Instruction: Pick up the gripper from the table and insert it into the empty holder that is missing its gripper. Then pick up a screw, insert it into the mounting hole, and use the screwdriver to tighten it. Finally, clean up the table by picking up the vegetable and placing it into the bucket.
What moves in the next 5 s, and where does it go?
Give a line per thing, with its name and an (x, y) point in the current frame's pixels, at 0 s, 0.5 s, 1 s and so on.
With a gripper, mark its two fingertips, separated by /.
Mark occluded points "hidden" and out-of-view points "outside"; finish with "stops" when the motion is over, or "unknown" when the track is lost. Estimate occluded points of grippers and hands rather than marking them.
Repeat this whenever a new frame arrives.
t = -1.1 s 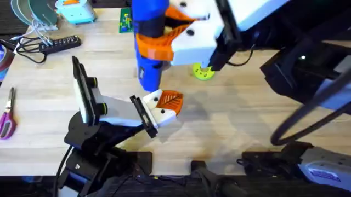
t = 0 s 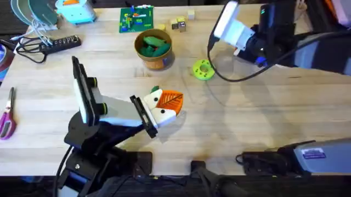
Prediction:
blue electric screwdriver: (257, 57) hidden (236, 51) stops
left gripper: (182, 94)/(183, 95) (181, 92)/(184, 97) (176, 86)/(189, 102) (163, 77)/(186, 99) (142, 74)/(167, 89) (140, 79)/(163, 92) (142, 85)/(164, 95) (143, 86)/(162, 97) (142, 88)/(161, 100) (141, 89)/(160, 102) (143, 92)/(154, 100)
right gripper: (247, 57)/(250, 48) (234, 59)/(236, 45) (232, 63)/(238, 38) (227, 58)/(235, 42) (224, 54)/(228, 50) stops

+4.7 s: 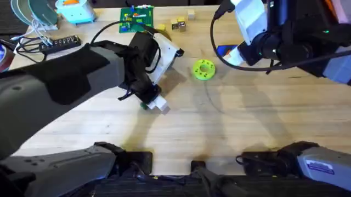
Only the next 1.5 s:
green toy vegetable bundle: (150, 97) (145, 96) (150, 62) (154, 35)
left gripper: (141, 89)/(159, 103) (145, 94)/(151, 98) (149, 59)/(154, 63) (152, 31)/(157, 36)

